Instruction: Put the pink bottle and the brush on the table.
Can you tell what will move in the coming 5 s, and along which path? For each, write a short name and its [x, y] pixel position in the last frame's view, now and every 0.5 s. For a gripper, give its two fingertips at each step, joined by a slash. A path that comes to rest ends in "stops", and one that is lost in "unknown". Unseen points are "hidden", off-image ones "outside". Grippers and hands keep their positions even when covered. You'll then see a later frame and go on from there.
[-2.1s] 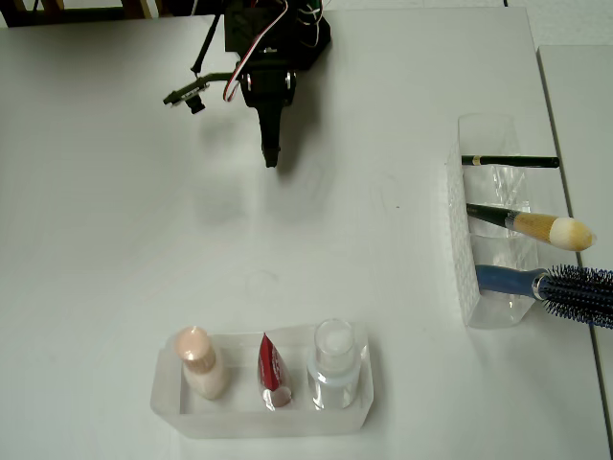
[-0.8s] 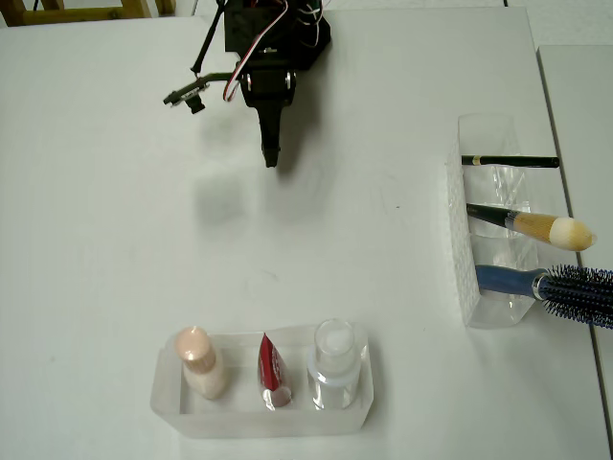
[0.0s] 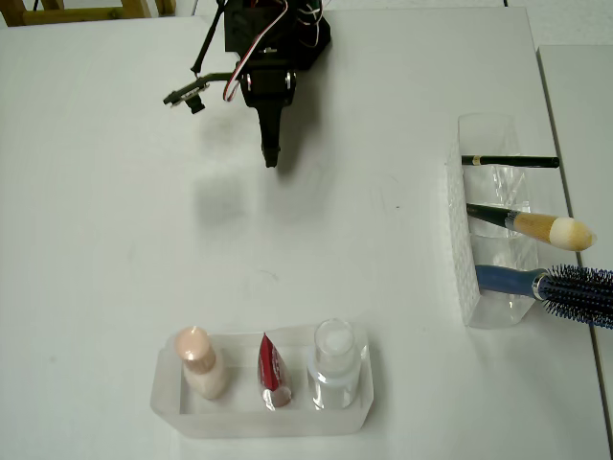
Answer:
gripper: [269, 165]/[269, 165] [269, 165]/[269, 165] [269, 165]/[269, 165] [269, 165]/[269, 165] [265, 160]/[265, 161] [250, 158]/[251, 158] [235, 164]/[236, 164] [229, 179]/[231, 179] [224, 204]/[227, 204] [217, 228]/[219, 229] [178, 248]/[180, 248]

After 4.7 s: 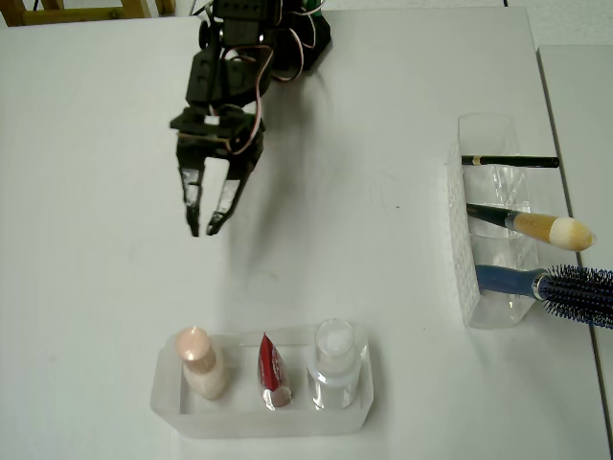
gripper: [202, 236]/[205, 236] [172, 256]/[181, 258] [163, 282]/[199, 290] [162, 304]/[215, 315] [152, 327]/[213, 340] [158, 351]/[226, 364] [149, 366]/[219, 380] [148, 380]/[214, 394] [151, 389]/[202, 399] [169, 391]/[211, 398] [166, 388]/[202, 394]

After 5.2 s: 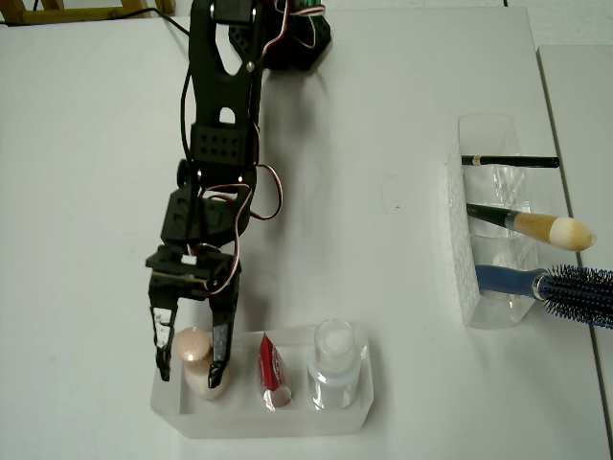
pink nail polish bottle: [200, 363] [201, 363] [202, 363] [201, 359] [194, 342] [192, 320] [191, 310] [191, 253] [185, 195] [150, 161] [113, 135]
gripper: [165, 387]/[200, 393] [167, 386]/[196, 391] [171, 385]/[191, 389] [168, 378]/[186, 381] [162, 360]/[181, 363] [164, 336]/[183, 339] [152, 332]/[172, 335] [160, 269]/[181, 272] [171, 211]/[191, 214] [120, 169]/[137, 176] [78, 139]/[92, 148]

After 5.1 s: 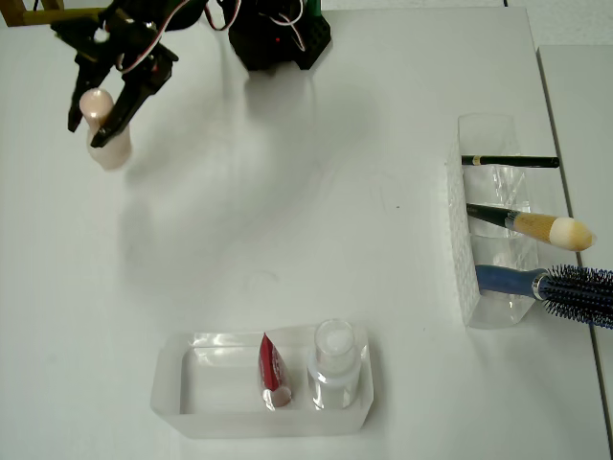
pink nail polish bottle: [105, 130] [87, 112] [76, 110] [76, 115] [86, 117] stops
gripper: [72, 133]/[85, 143] [48, 105]/[58, 116] [36, 103]/[45, 115] [30, 103]/[37, 114] [47, 110]/[54, 121] [51, 113]/[59, 124] [58, 117]/[70, 133] [61, 116]/[90, 158] [58, 111]/[103, 171] [37, 97]/[92, 164] [16, 78]/[74, 149]

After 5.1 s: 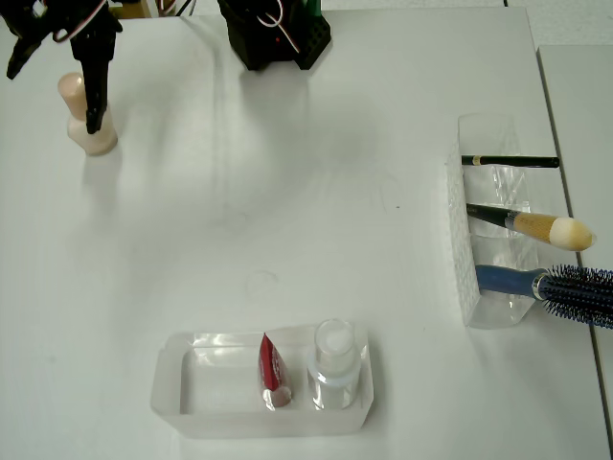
gripper: [13, 75]/[71, 144] [16, 66]/[70, 127] [88, 129]/[161, 165] [242, 169]/[339, 167] [402, 212]/[478, 182] [477, 236]/[528, 203] [520, 244]/[563, 210] [527, 250]/[563, 221] [535, 253]/[566, 227] [536, 253]/[558, 234] [542, 250]/[556, 237]

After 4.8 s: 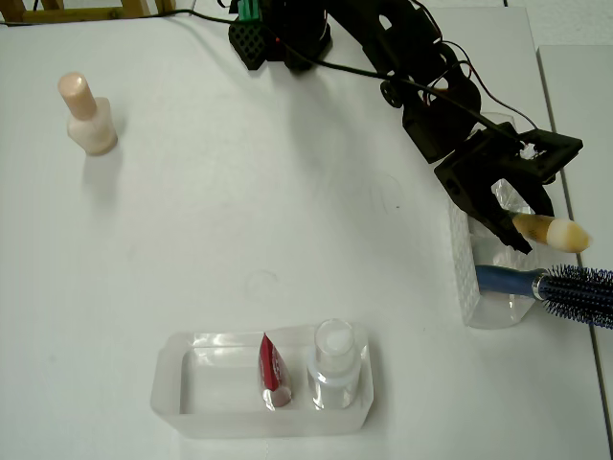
makeup brush with cream tip: [530, 226] [529, 226] [532, 226] [526, 219] [525, 191] [520, 148] [466, 117] [306, 126] [221, 128] [188, 137] [156, 145]
gripper: [540, 250]/[558, 235] [538, 255]/[553, 241] [538, 257]/[546, 250] [542, 252]/[545, 249] [544, 224]/[547, 222] [536, 179]/[540, 176] [478, 153]/[483, 151] [307, 161]/[312, 160] [216, 148]/[220, 148] [144, 145]/[148, 146] [119, 167]/[123, 168]

